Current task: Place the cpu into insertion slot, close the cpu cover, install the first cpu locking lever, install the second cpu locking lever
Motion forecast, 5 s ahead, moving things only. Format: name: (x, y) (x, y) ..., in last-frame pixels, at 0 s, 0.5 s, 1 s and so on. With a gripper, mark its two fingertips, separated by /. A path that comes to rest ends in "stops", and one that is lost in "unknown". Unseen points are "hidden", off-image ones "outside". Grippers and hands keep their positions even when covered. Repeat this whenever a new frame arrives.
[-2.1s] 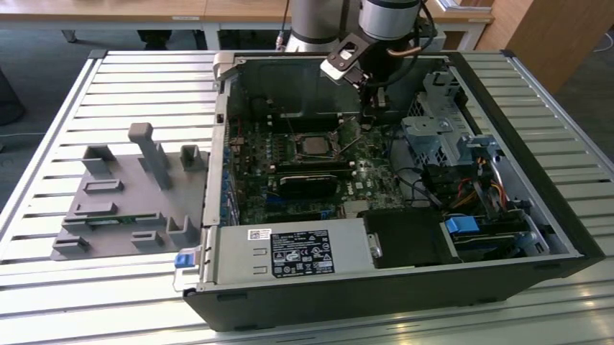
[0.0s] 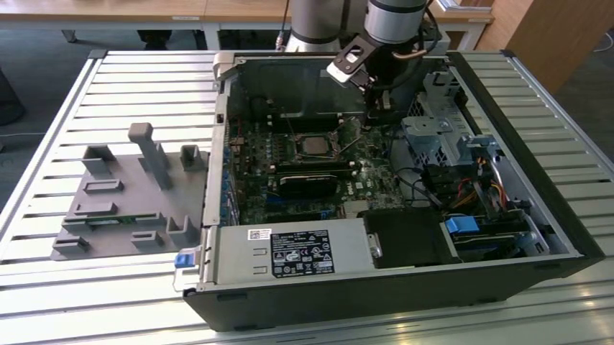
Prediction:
gripper: (367, 130)/(367, 130) (368, 131)/(367, 130) (368, 131)/(368, 131) (367, 133)/(367, 132) (366, 133)/(366, 133) (363, 134)/(363, 133) (359, 134)/(359, 134) (357, 134)/(357, 134) (356, 134)/(355, 134) stops

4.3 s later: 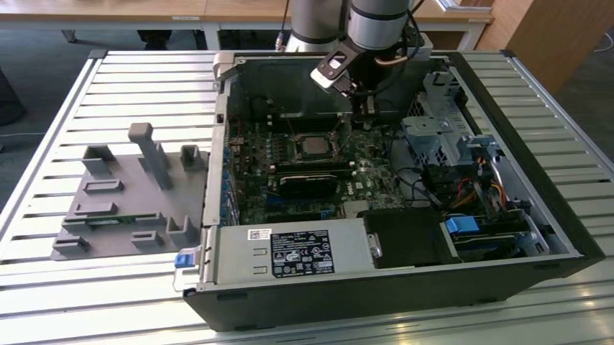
metal cpu locking lever: (343, 143) (342, 142) (340, 142) (338, 141) (336, 141) (334, 141) (331, 141) (329, 142) (327, 144) (324, 146) (322, 147)
gripper: (355, 134)/(355, 134) (353, 134)/(353, 134) (349, 135)/(349, 135) (345, 135)/(345, 135) (340, 136)/(340, 136) (337, 137)/(337, 137) (335, 139)/(335, 139) (326, 140)/(326, 140) (325, 143)/(325, 143) (321, 146)/(321, 145) (314, 147)/(314, 147)

